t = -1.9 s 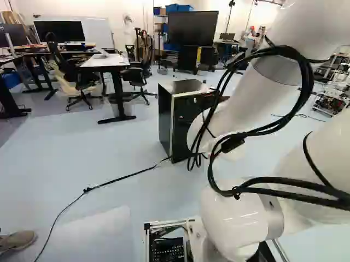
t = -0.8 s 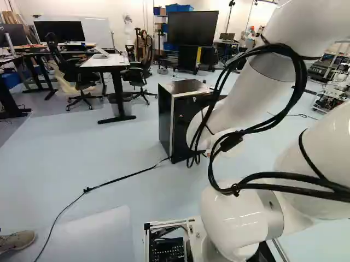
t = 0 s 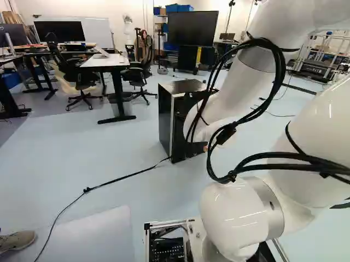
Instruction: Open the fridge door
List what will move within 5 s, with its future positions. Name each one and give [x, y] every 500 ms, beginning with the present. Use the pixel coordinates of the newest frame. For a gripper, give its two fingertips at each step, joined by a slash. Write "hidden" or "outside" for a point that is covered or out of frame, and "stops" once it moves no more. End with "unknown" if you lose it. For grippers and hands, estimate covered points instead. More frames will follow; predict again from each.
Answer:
robot gripper: [198, 117]/[217, 117] [192, 112]/[210, 112] [186, 108]/[203, 108] [180, 104]/[196, 104] [175, 102]/[190, 101] [171, 101]/[185, 100] [169, 101]/[182, 99] [168, 102]/[180, 99] [168, 102]/[180, 98] stops

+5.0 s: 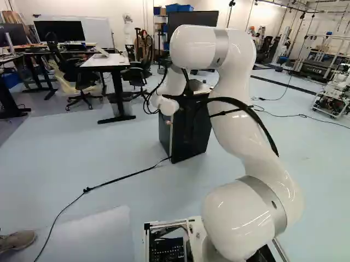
black mini fridge door: [193, 126] [193, 126] [196, 127] [203, 132] [210, 133] [217, 134] [220, 135] [221, 135] [223, 135] [226, 134] [229, 134]
black cable with strap: [90, 189] [90, 189] [92, 188] [95, 189] [100, 193] [105, 197] [108, 199] [108, 199] [110, 200] [115, 201] [119, 202]
robot gripper: [171, 102]/[181, 97] [176, 102]/[185, 97] [184, 103]/[192, 98] [196, 108]/[203, 102] [207, 111]/[214, 104] [217, 115]/[224, 107] [223, 117]/[230, 108] [226, 116]/[233, 108] [233, 114]/[240, 106] [239, 111]/[246, 104] [243, 109]/[250, 102]

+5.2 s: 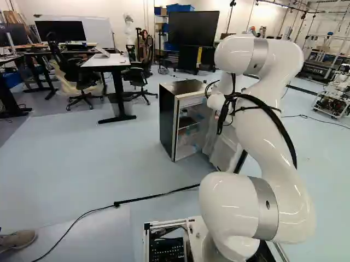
black cable with strap: [121, 202] [126, 202] [130, 201] stops
robot gripper: [244, 108]/[251, 101] [247, 107]/[253, 100] [250, 106]/[256, 99] [251, 105]/[257, 98] [249, 106]/[255, 99] [246, 107]/[253, 100] [243, 108]/[249, 101] [240, 110]/[246, 103] [236, 111]/[244, 103] [231, 109]/[241, 103] [224, 105]/[236, 102]

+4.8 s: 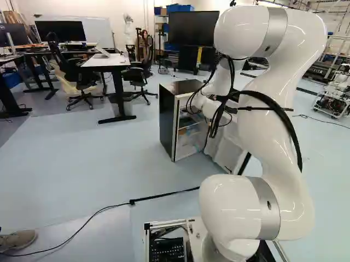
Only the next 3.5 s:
robot gripper: [226, 106]/[238, 103] [220, 104]/[234, 102] [215, 104]/[230, 104] [210, 106]/[226, 106] [208, 110]/[224, 110] [207, 114]/[225, 114] [206, 120]/[225, 120] [205, 123]/[224, 123]

